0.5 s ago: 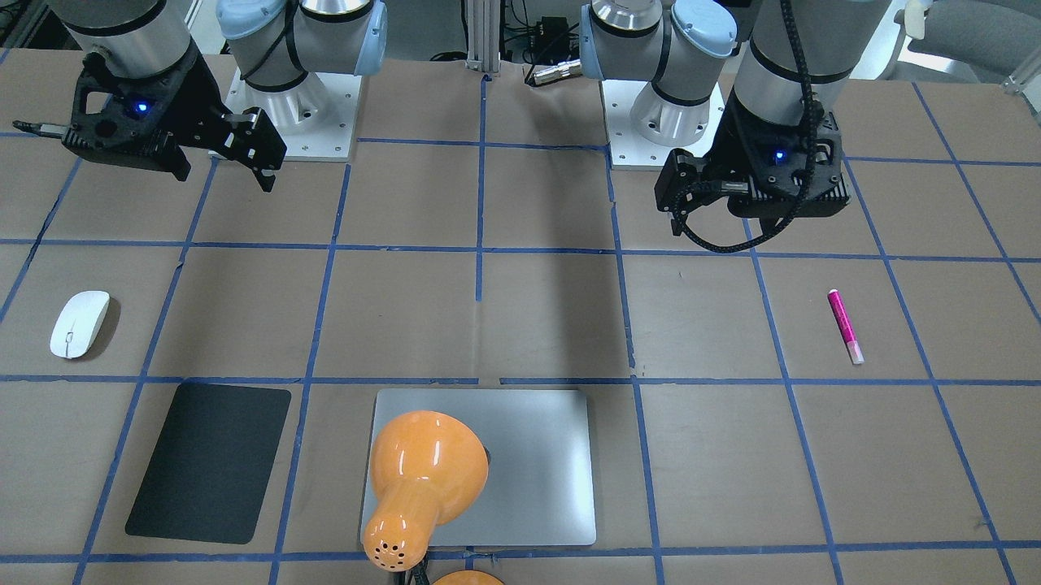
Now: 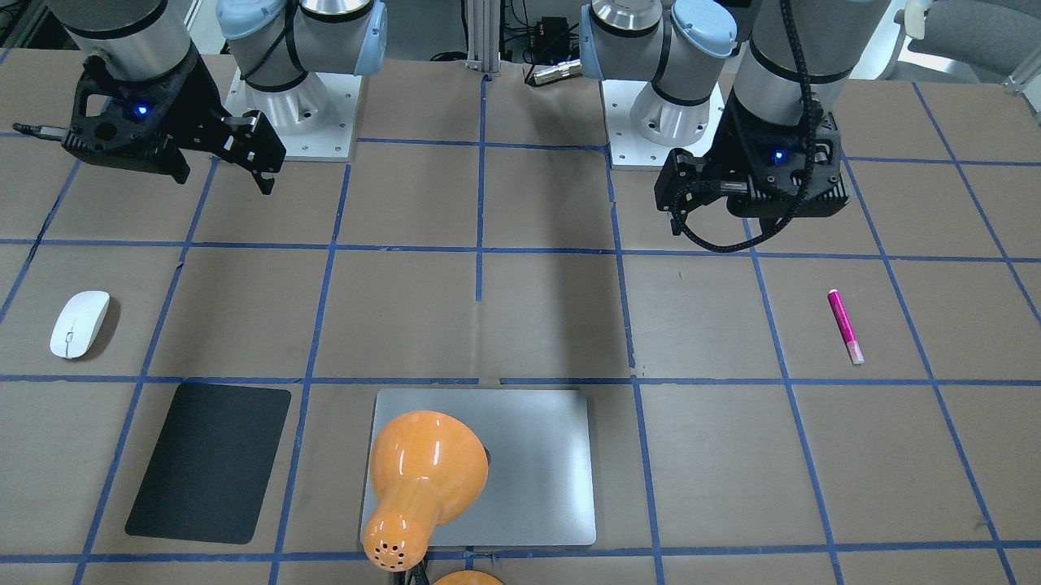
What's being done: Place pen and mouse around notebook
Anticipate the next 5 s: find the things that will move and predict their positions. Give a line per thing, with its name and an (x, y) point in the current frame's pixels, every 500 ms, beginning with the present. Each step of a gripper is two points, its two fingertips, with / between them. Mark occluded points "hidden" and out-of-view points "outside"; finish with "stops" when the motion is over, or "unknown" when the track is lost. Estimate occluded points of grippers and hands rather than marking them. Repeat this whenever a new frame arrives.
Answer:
pink marker pen: (846, 327) (846, 327) (846, 327) (846, 327) (846, 327) (846, 327) (846, 327) (825, 322) (791, 315) (685, 303) (579, 291)
robot's left gripper: (759, 229)/(679, 230) (777, 242)/(700, 243) (845, 284)/(778, 283) (878, 311)/(819, 308) (871, 317)/(822, 316) (856, 324)/(821, 324) (844, 327)/(830, 327) (840, 324)/(831, 325) (794, 318)/(785, 321) (693, 311)/(685, 316) (574, 294)/(569, 302)
robot's right gripper: (268, 189)/(191, 179) (240, 202)/(164, 190) (102, 255)/(29, 239) (41, 334)/outside (53, 349)/outside (93, 342)/(36, 334) (106, 339)/(50, 331) (106, 336)/(49, 328) (106, 335)/(50, 327) (108, 336)/(54, 329) (101, 337)/(62, 331)

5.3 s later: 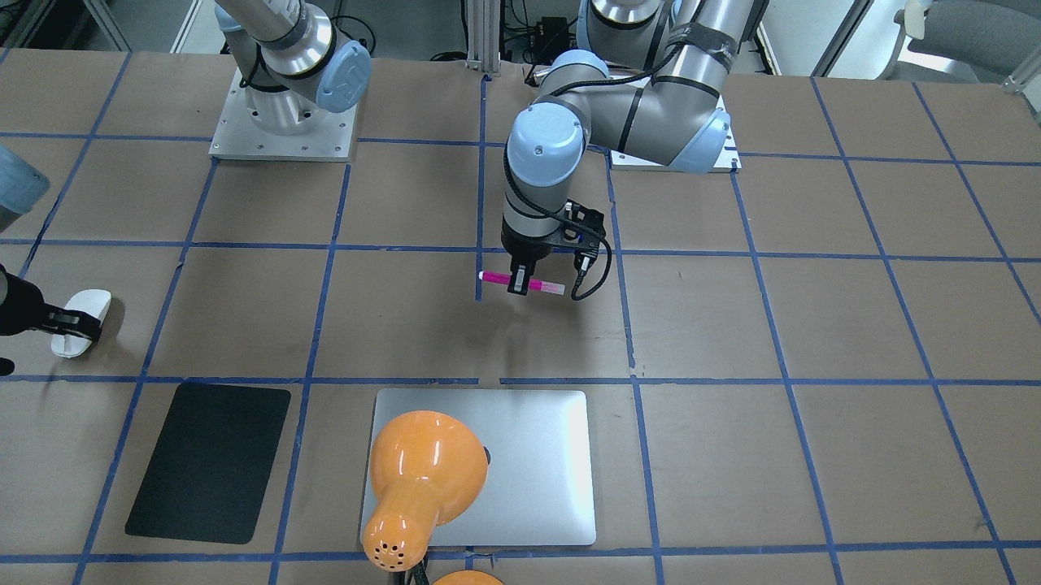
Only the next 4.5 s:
pink marker pen: (522, 283) (501, 291) (481, 299) stops
white computer mouse: (81, 323) (83, 345) (90, 367) (152, 409) (174, 430) (195, 451) (205, 462) stops
robot's left gripper: (523, 281)/(521, 289) (488, 283)/(487, 292) (481, 297)/(480, 307) (485, 292)/(475, 328) (541, 279)/(491, 306) (610, 270)/(544, 270) (657, 240)/(587, 240) (706, 230)/(632, 234) (713, 224)/(639, 227) (709, 219)/(635, 221)
robot's right gripper: (98, 336)/(62, 331) (78, 349)/(40, 343) (106, 381)/(66, 373) (169, 423)/(131, 414) (214, 459)/(177, 448) (221, 470)/(183, 459) (225, 472)/(171, 457) (222, 421)/(155, 403) (249, 280)/(171, 268) (252, 198)/(171, 187)

